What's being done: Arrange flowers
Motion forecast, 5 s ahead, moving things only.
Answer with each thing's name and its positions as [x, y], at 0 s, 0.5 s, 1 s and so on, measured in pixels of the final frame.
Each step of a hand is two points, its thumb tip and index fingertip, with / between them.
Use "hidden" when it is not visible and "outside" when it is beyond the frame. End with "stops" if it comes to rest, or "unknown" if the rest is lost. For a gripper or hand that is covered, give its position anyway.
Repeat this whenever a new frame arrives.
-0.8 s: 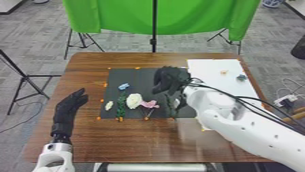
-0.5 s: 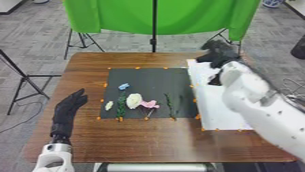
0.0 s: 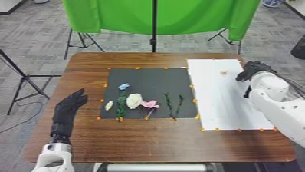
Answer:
dark blue flower: [242, 77] [221, 75] [201, 72] [187, 81] [176, 90] [176, 95] stops
small peach flower: [224, 72] hidden hidden hidden [224, 72] [224, 72] hidden hidden hidden [188, 98] [187, 102]
right robot hand: [237, 79]/[241, 75] [219, 77]/[222, 72] [201, 74]/[203, 70] [188, 83]/[188, 78] [178, 91]/[175, 84] [184, 88]/[181, 76] [214, 65]/[217, 52] [221, 80]/[221, 74] [209, 85]/[209, 81] [188, 99]/[188, 94] [183, 105]/[185, 95]

